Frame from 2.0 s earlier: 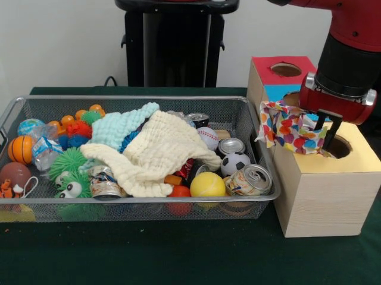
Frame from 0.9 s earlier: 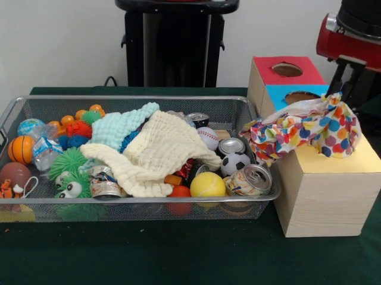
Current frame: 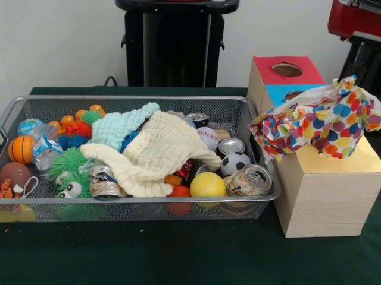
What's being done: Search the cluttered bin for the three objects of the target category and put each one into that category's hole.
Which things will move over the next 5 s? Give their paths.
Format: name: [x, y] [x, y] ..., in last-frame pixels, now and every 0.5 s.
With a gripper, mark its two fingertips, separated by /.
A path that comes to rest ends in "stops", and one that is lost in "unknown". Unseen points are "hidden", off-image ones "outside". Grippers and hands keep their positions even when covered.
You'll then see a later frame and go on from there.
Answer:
crumpled polka-dot paper: [317, 120] [316, 119] [312, 122] [296, 136] [295, 140] [296, 139] [296, 139] [291, 140] [292, 141] [298, 142] [301, 142]
black two-finger gripper: [339, 82]/[354, 85] [336, 81]/[351, 84] [325, 83]/[340, 87] [302, 106]/[316, 110] [297, 118]/[311, 122] [304, 122]/[318, 126] [304, 125]/[318, 130] [297, 133]/[311, 137] [299, 140]/[313, 142] [310, 145]/[324, 148] [317, 146]/[331, 150]

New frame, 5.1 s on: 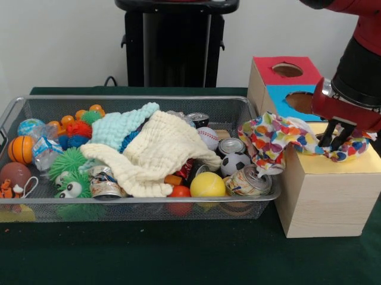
black two-finger gripper: [318, 146]/[332, 150] [319, 149]/[332, 152] [318, 162]/[329, 164] [317, 165]/[328, 168] [317, 166]/[329, 169] [317, 169]/[328, 172] [317, 170]/[329, 173] [317, 170]/[329, 173] [317, 170]/[329, 173] [316, 169]/[329, 172] [315, 168]/[331, 171]

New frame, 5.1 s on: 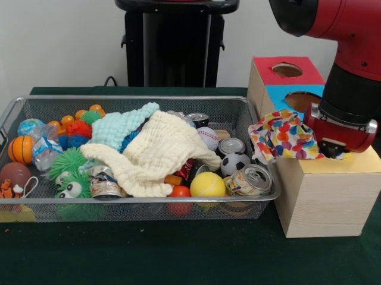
crumpled polka-dot paper: [295, 138] [297, 138] [300, 138] [301, 140] stops
black two-finger gripper: [314, 167]/[331, 171] [316, 158]/[335, 163] [317, 147]/[340, 151] [316, 140]/[342, 146] [312, 131]/[344, 140] [308, 117]/[343, 128] [305, 104]/[341, 116] [286, 99]/[322, 112] [263, 103]/[300, 116] [273, 107]/[310, 121] [288, 112]/[325, 125]

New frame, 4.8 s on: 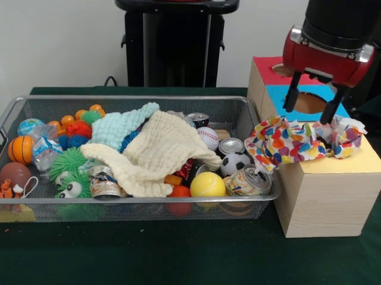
black two-finger gripper: [288, 111]/[324, 123] [290, 115]/[327, 128] [276, 96]/[311, 111] [272, 86]/[308, 102] [257, 97]/[290, 114] [236, 108]/[264, 128] [231, 116]/[252, 141] [242, 117]/[256, 143] [253, 108]/[266, 136] [264, 110]/[278, 137] [271, 116]/[286, 145]

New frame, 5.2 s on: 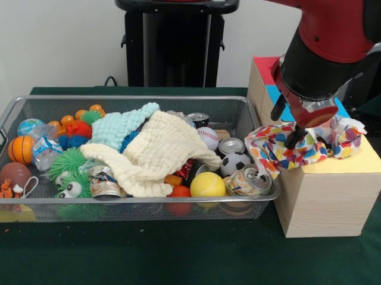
crumpled polka-dot paper: [303, 145] [303, 145] [302, 146] [303, 147] [303, 147] [303, 148] [304, 147] [305, 137] [313, 125] [315, 126] [315, 128]
black two-finger gripper: [274, 119]/[289, 148] [274, 120]/[288, 148] [272, 122]/[287, 150] [271, 126]/[285, 154] [274, 132]/[285, 150] [277, 137]/[284, 146] [278, 137]/[286, 146] [286, 116]/[294, 125] [303, 96]/[313, 106] [314, 102]/[325, 112] [313, 108]/[325, 118]

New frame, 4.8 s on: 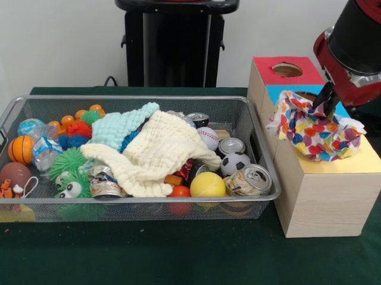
crumpled polka-dot paper: [315, 128] [316, 128] [321, 132] [321, 138] [326, 141] [331, 144] [336, 144] [337, 144] [336, 144] stops
black two-finger gripper: [313, 107]/[324, 117] [314, 109]/[325, 119] [323, 122]/[336, 132] [324, 133]/[338, 143] [330, 140]/[345, 150] [335, 142]/[349, 149] [341, 142]/[355, 149] [342, 142]/[355, 149] [339, 144]/[352, 150] [336, 145]/[350, 151] [333, 147]/[346, 154]

